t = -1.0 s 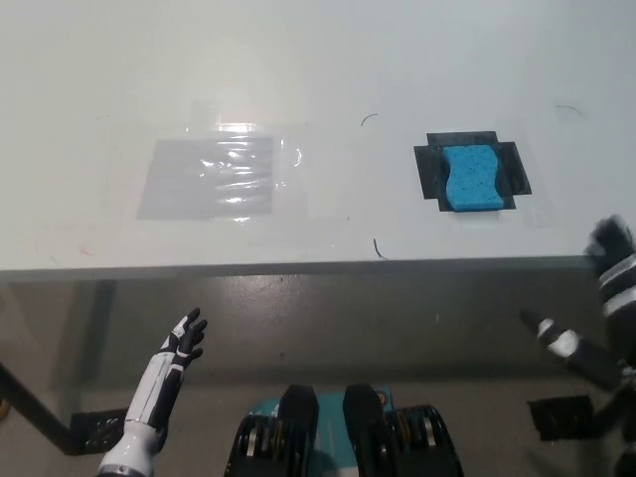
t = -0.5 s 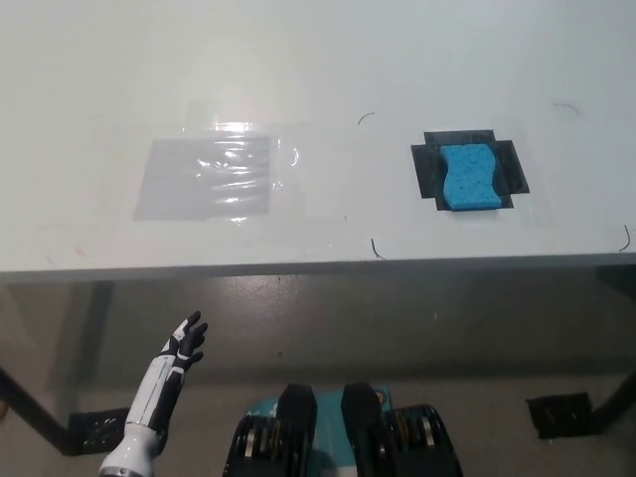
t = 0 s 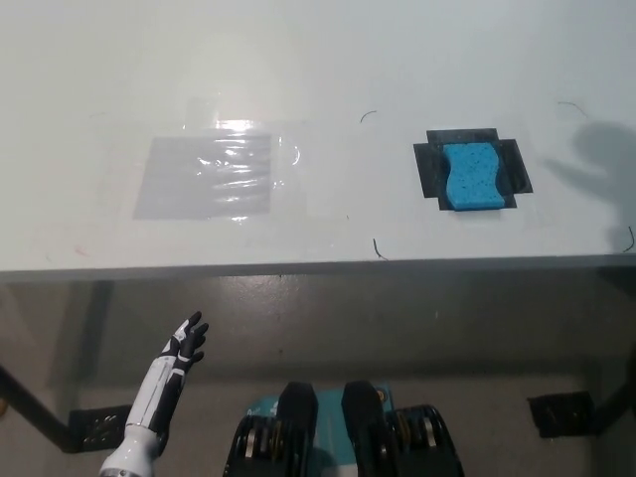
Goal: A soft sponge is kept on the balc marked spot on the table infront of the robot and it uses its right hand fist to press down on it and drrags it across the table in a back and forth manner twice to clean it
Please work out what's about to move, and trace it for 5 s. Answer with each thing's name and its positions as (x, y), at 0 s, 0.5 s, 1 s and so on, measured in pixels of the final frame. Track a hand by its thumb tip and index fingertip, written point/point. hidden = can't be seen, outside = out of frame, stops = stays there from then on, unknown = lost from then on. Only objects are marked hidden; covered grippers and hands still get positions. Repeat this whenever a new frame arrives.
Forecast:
blue sponge: (474, 177) (474, 177) (474, 177) (475, 180) (464, 182) (381, 196) (332, 209) (471, 189) (634, 195) (634, 196) (514, 184)
left robot hand: (199, 313)/(207, 325) (201, 320)/(208, 332) (203, 324)/(210, 336) (204, 326)/(212, 338) (205, 324)/(212, 336) (205, 331)/(212, 342) (205, 346)/(212, 358) (205, 350)/(212, 362) stops
right robot hand: outside (428, 7)/(463, 0) (441, 113)/(464, 107) (448, 152)/(460, 148) (437, 160)/(449, 155) (344, 171)/(365, 168) (290, 187)/(314, 182) (436, 165)/(456, 156) (611, 164)/(633, 162) (615, 163)/(634, 162) (479, 151)/(509, 148)

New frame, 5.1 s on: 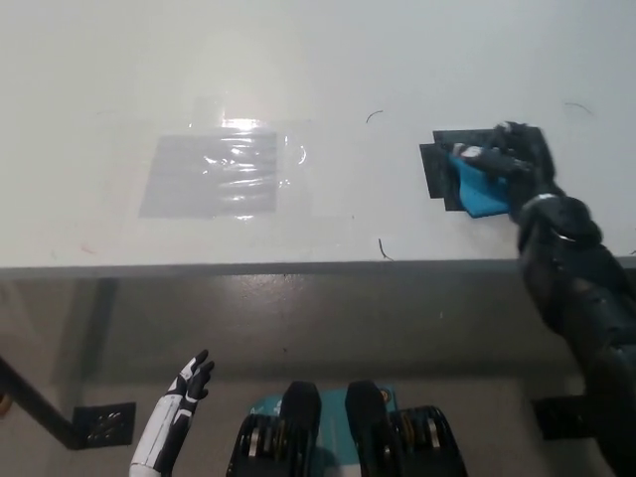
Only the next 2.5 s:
blue sponge: (484, 181) (492, 181) stops
right robot hand: (444, 148)/(477, 145) (447, 155)/(457, 138) (478, 118)/(513, 100) (516, 97)/(570, 78) (538, 299)/(591, 260) (481, 435)/(526, 391)

